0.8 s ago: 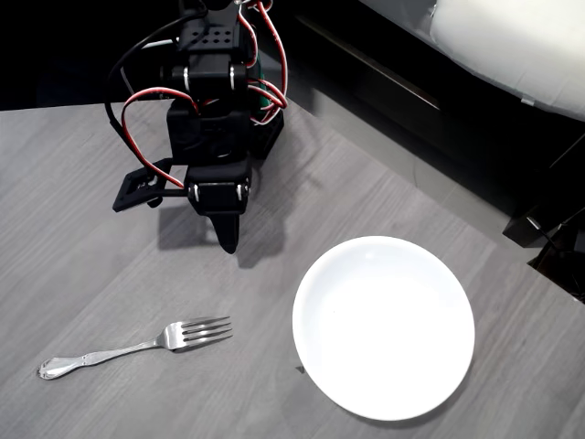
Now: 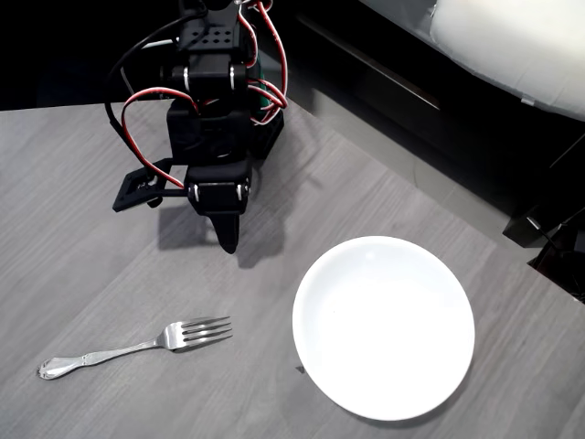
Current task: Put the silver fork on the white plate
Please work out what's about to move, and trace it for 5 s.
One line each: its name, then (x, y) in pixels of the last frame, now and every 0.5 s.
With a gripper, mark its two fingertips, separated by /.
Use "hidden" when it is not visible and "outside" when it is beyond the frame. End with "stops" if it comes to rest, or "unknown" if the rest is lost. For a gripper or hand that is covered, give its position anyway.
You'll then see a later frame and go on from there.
gripper: (231, 249)/(231, 249) (231, 249)/(231, 249) (231, 249)/(231, 249) (231, 249)/(231, 249) (219, 254)/(219, 255) (154, 313)/(154, 325) (171, 316)/(176, 345) (175, 324)/(180, 352) (175, 329)/(180, 357) (174, 330)/(178, 350) (175, 330)/(179, 349)

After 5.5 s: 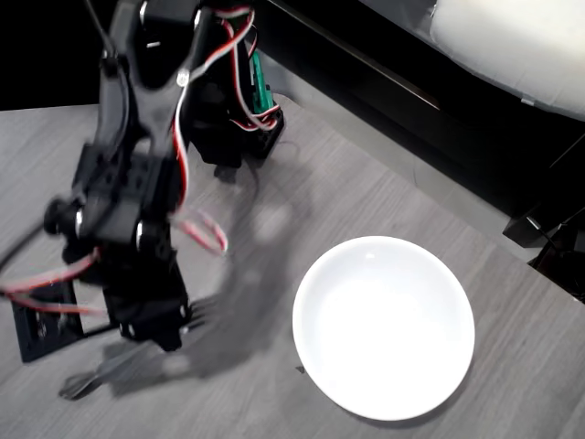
silver fork: (141, 348) (161, 344) (203, 343) (272, 346) (312, 350) (339, 357) (346, 364) stops
gripper: (168, 320)/(172, 339) (171, 313)/(175, 332) (217, 315)/(226, 333) (278, 315)/(290, 331) (318, 313)/(333, 328) (362, 307)/(378, 320) (367, 311)/(391, 329) (345, 313)/(378, 341) (255, 279)/(257, 287) (239, 240)/(239, 240) (246, 253)/(246, 253)

